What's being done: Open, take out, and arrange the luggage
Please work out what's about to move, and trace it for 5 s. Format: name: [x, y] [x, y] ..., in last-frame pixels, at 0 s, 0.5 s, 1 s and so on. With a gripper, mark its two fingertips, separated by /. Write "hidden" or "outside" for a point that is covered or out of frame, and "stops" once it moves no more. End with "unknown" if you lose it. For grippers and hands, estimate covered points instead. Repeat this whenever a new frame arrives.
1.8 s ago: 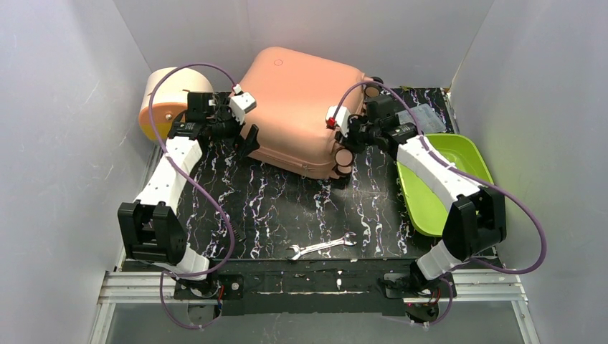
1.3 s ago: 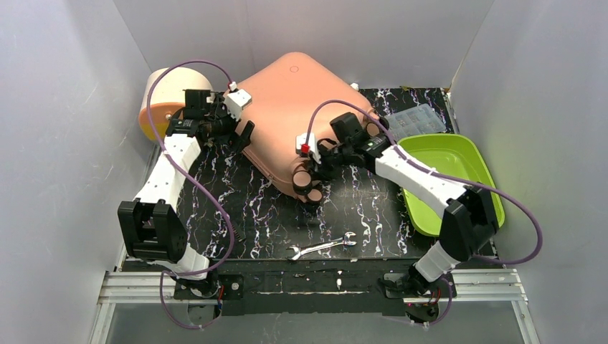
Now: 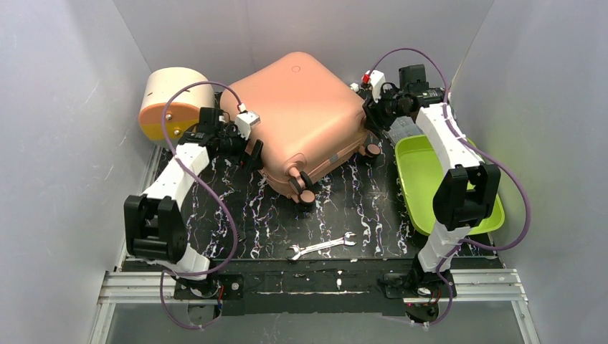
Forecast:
robot's left gripper: [245, 152]/[263, 166] [239, 143]/[258, 156] [229, 121]/[250, 134] [235, 99]/[257, 118] [273, 150]/[280, 179] [289, 170]/[290, 197] [252, 132]/[269, 159] [237, 151]/[257, 170] [243, 158]/[262, 176] [246, 161]/[264, 177] [249, 161]/[266, 176]
robot's right gripper: [364, 127]/[371, 117] [368, 135]/[374, 124] [364, 143]/[371, 134] [346, 159]/[354, 148] [352, 178]/[360, 157] [344, 211]/[346, 192] [328, 193]/[333, 176] [334, 178]/[343, 165] [349, 152]/[360, 143] [342, 167]/[351, 158] [339, 165]/[348, 157]

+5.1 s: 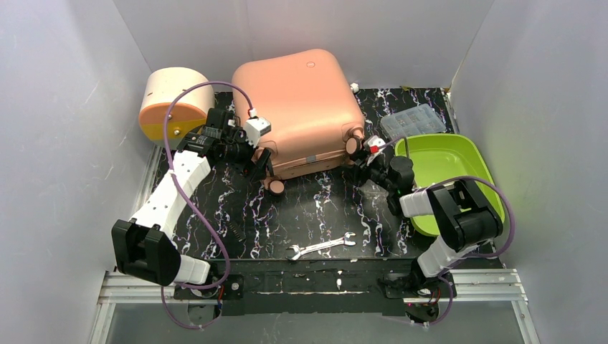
robot's left gripper: [249, 161]/[266, 176] [248, 161]/[264, 174] [254, 169]/[260, 174] [254, 171]/[259, 175] [244, 169]/[249, 172] [235, 170]/[240, 173] [228, 176]/[229, 177] [236, 176]/[237, 178] [223, 99]/[247, 108] [236, 96]/[258, 98] [238, 90]/[258, 94]
robot's right gripper: [340, 165]/[349, 156] [339, 160]/[343, 157] [348, 157]/[348, 157] [360, 156]/[360, 156] [362, 152]/[362, 152] [359, 130]/[359, 130] [351, 99]/[351, 99] [345, 97]/[353, 91] [352, 104]/[367, 93] [350, 116]/[364, 110] [348, 118]/[357, 116]

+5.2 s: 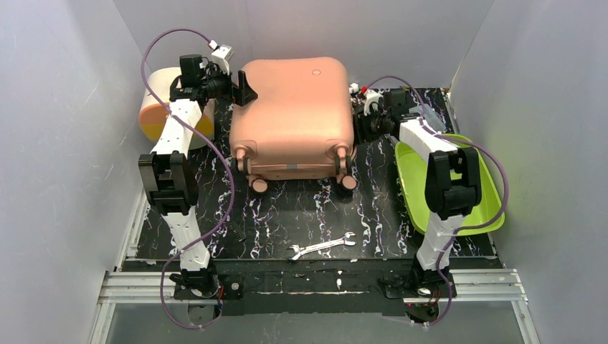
pink hard-shell suitcase: [293, 121] [294, 130] [295, 136] [295, 136] [295, 136] [297, 134] [299, 128] [302, 121] [304, 115] stops
robot's left gripper: [241, 90]/[260, 97] [254, 93]/[271, 106] [251, 110]/[270, 128] [218, 163]/[239, 184] [210, 158]/[231, 176] [213, 139]/[233, 159] [215, 116]/[233, 138] [213, 82]/[235, 100] [221, 100]/[244, 117] [249, 136]/[268, 157] [254, 155]/[268, 174]
robot's right gripper: [346, 142]/[354, 139] [342, 176]/[350, 169] [362, 124]/[379, 113] [362, 80]/[376, 82] [353, 79]/[359, 82] [356, 86]/[361, 87] [361, 94]/[368, 91] [360, 109]/[367, 99] [342, 156]/[347, 147] [363, 130]/[372, 122] [367, 126]/[380, 118]

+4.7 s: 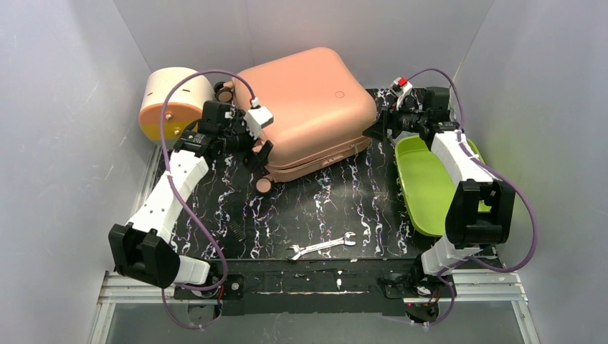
robot's left gripper: [250, 141]/[268, 162] [254, 156]/[267, 173] [255, 158]/[264, 173] [232, 175]/[239, 188] [220, 100]/[243, 114] [234, 72]/[257, 79] [252, 69]/[269, 72] [258, 71]/[272, 76] [301, 80]/[310, 90] [321, 95]/[326, 107] [285, 111]/[299, 129]
robot's right gripper: [363, 132]/[372, 124] [367, 121]/[380, 114] [362, 83]/[373, 82] [364, 90]/[373, 92] [362, 95]/[371, 95] [360, 94]/[370, 93] [358, 92]/[366, 91] [360, 96]/[368, 94] [368, 123]/[371, 112] [367, 174]/[367, 166] [364, 184]/[375, 169]

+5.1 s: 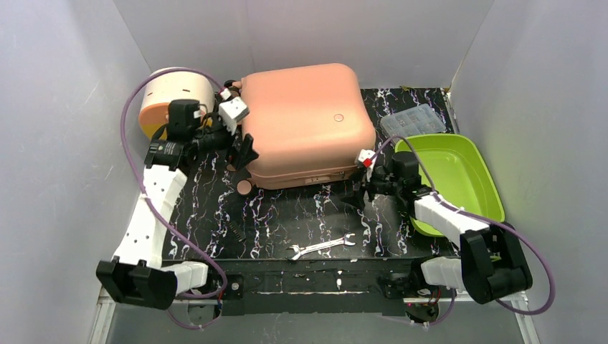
pink hard-shell suitcase: [305, 125] [305, 125] [304, 124] [303, 123] [303, 123] [303, 123] [305, 123] [306, 124] [308, 125] [314, 133] [318, 133]
robot's left gripper: [241, 133]/[260, 154] [233, 150]/[253, 170] [231, 152]/[250, 172] [234, 153]/[252, 173] [234, 153]/[252, 173] [229, 155]/[246, 171] [226, 156]/[241, 167] [229, 155]/[242, 166] [230, 155]/[243, 166] [224, 137]/[242, 154] [233, 148]/[247, 168]
robot's right gripper: [341, 197]/[349, 178] [334, 186]/[346, 171] [334, 173]/[346, 164] [336, 170]/[342, 166] [338, 168]/[338, 168] [361, 164]/[361, 164] [375, 155]/[375, 155] [377, 147]/[377, 147] [378, 131]/[378, 131] [378, 156]/[378, 156] [381, 188]/[381, 188]

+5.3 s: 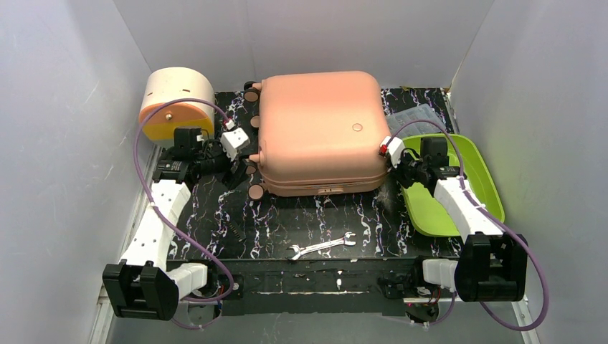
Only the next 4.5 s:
pink hard-shell suitcase: [321, 133] [321, 133] [321, 133] [321, 131] [322, 130] [321, 128] [319, 129] [315, 134] [308, 143] [308, 143]
robot's left gripper: [236, 158]/[249, 176] [242, 145]/[255, 168] [251, 157]/[256, 170] [250, 155]/[255, 169] [252, 157]/[255, 171] [253, 159]/[255, 173] [250, 159]/[252, 172] [236, 155]/[241, 168] [227, 143]/[239, 170] [269, 188]/[266, 219]
robot's right gripper: [391, 174]/[391, 174] [390, 174]/[390, 174] [391, 173]/[391, 173] [393, 168]/[393, 168] [394, 161]/[394, 161] [397, 150]/[397, 150] [393, 145]/[393, 145] [383, 167]/[383, 167] [366, 196]/[366, 196] [376, 180]/[376, 180]

